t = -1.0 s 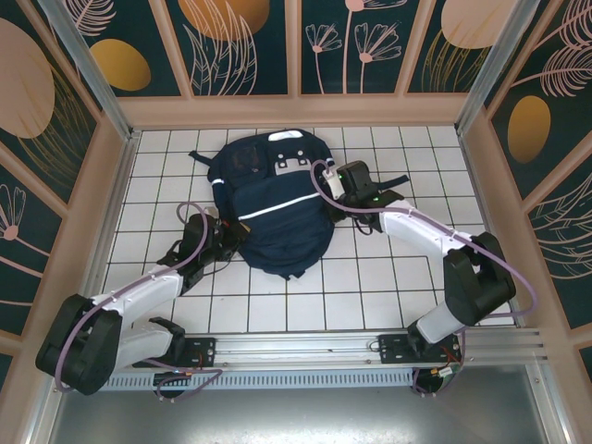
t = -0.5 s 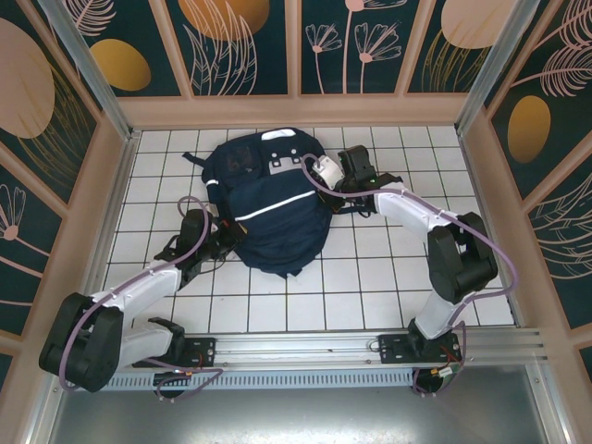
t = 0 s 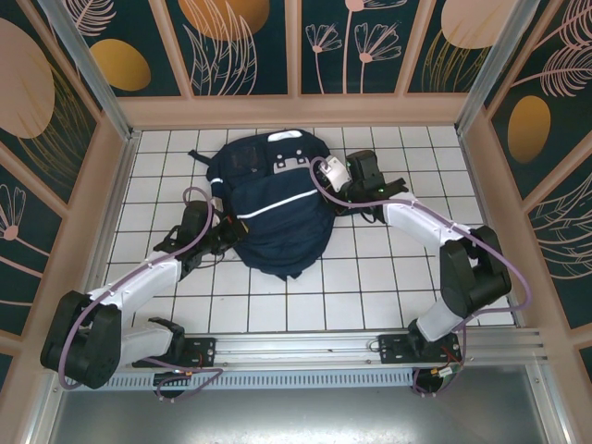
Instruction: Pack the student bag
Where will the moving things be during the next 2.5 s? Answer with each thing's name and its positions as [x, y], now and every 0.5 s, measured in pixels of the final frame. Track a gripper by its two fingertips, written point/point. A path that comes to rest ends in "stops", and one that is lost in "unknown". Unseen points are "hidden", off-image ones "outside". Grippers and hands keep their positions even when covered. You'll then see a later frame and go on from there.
navy blue backpack: [275, 200] [284, 202] [290, 203] stops
left gripper: [237, 221]/[246, 230] [184, 208]/[218, 205] [144, 210]/[191, 195] [136, 222]/[179, 200] [141, 215]/[186, 200] [140, 215]/[185, 199]
right gripper: [325, 198]/[327, 194] [361, 183]/[392, 183] [395, 181]/[442, 189] [408, 195]/[454, 211] [402, 200]/[448, 212] [402, 200]/[448, 212]

